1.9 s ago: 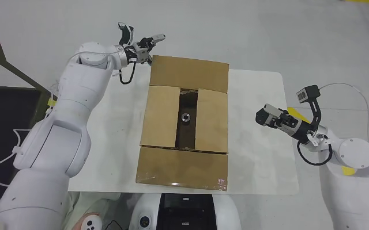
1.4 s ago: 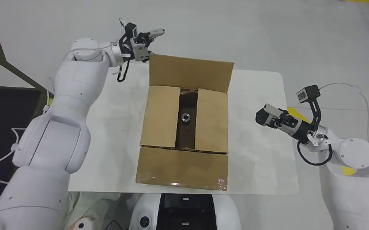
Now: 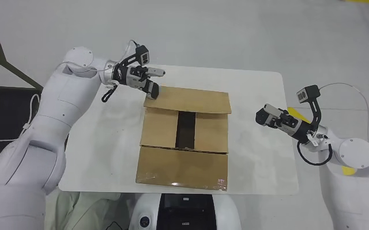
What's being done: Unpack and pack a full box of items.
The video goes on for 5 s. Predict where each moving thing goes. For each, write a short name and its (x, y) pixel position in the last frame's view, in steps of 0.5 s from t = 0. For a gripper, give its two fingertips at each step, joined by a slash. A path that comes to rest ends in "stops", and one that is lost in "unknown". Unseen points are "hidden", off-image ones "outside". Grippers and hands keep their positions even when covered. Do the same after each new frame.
brown cardboard box: (184, 130) (184, 130) (184, 130) (184, 130) (184, 130) (184, 130) (185, 127) (185, 124) (186, 121) stops
robot's left gripper: (161, 93)/(163, 70) (156, 98)/(158, 79) stops
robot's right gripper: (266, 105)/(257, 114) (266, 105)/(257, 114) (266, 105)/(257, 114) (265, 106)/(257, 115) (264, 122)/(256, 134) (252, 150)/(246, 157) (231, 164)/(230, 170) (231, 168)/(222, 174) (232, 156)/(219, 161) (230, 135)/(219, 140) (229, 116)/(219, 125)

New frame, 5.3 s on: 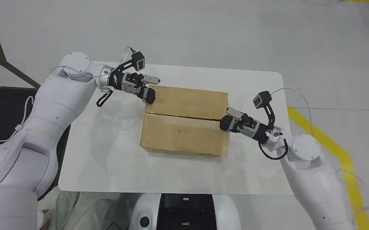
robot's left gripper: (156, 98)/(158, 79) (156, 98)/(158, 79) (156, 98)/(158, 79) (156, 98)/(158, 79) (158, 95)/(161, 77) (151, 90)/(147, 70) (136, 104)/(129, 88) (125, 103)/(114, 84) (126, 106)/(117, 86) (125, 102)/(111, 81) (123, 119)/(101, 103)

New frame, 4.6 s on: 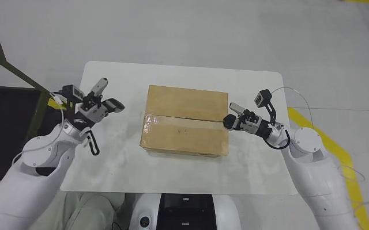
clear tape strip: hidden hidden hidden hidden hidden hidden (135, 120) (136, 114) (142, 108) (153, 105) (163, 113)
robot's left gripper: (122, 99)/(103, 79) (123, 122)/(101, 107) (124, 124)/(103, 109) (128, 133)/(111, 118) (135, 130)/(120, 114) (133, 124)/(121, 111) (128, 116)/(120, 109) (127, 108)/(116, 101) (138, 99)/(123, 92) (155, 98)/(144, 90) (177, 104)/(175, 96)

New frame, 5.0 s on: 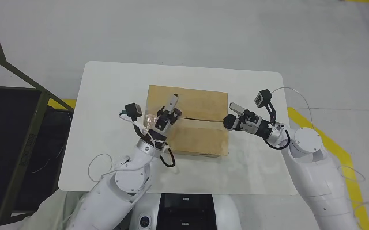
robot's left gripper: (177, 104)/(175, 96) (184, 106)/(186, 98) (191, 111)/(195, 113) (149, 96)/(135, 92) (116, 87)/(103, 74) (100, 85)/(90, 69) (93, 85)/(82, 67) stops
robot's right gripper: (231, 103)/(224, 122) (231, 103)/(224, 122) (231, 103)/(224, 122) (231, 103)/(224, 122) (231, 103)/(224, 122) (231, 103)/(224, 122) (231, 103)/(224, 122) (221, 102)/(217, 119) (212, 96)/(206, 116) (210, 96)/(204, 117) (191, 97)/(187, 116)

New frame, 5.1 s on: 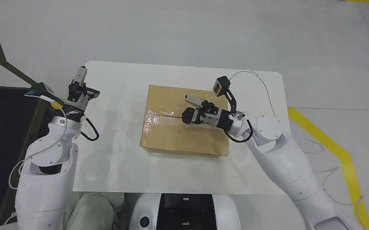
robot's right gripper: (187, 96)/(184, 115) (184, 95)/(180, 115) (154, 93)/(157, 114) (133, 95)/(144, 116) (129, 95)/(144, 116) (138, 97)/(155, 119) (158, 102)/(177, 123) (178, 104)/(195, 127) (194, 101)/(208, 126) (213, 101)/(224, 128) (228, 100)/(234, 128)

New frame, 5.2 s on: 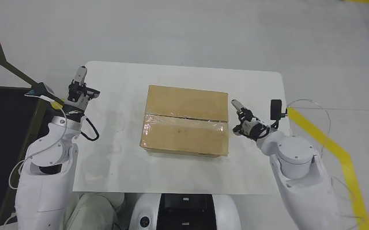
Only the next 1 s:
robot's right gripper: (234, 100)/(238, 128) (256, 93)/(254, 118) (277, 85)/(271, 107)

